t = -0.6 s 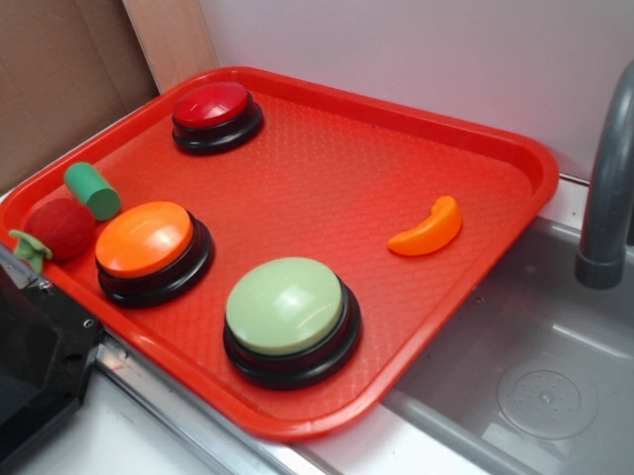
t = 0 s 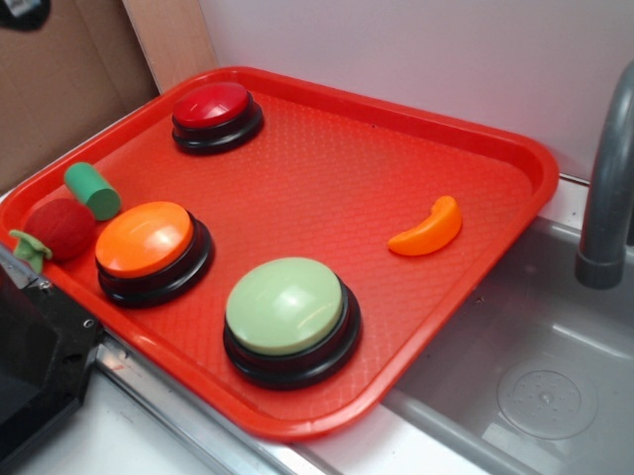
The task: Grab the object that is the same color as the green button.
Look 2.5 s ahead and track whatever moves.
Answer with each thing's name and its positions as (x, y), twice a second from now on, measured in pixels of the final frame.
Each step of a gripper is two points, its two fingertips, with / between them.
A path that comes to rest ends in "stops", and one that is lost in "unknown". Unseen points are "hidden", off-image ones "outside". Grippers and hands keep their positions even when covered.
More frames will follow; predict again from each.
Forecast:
green cylinder block: (92, 191) (92, 191) (92, 191) (93, 191) (95, 192) (88, 177)
robot's right gripper: outside/(42, 34) (20, 112)/(102, 110) (38, 179)/(118, 164) (65, 208)/(137, 190) (83, 222)/(143, 203) (90, 196)/(144, 187)

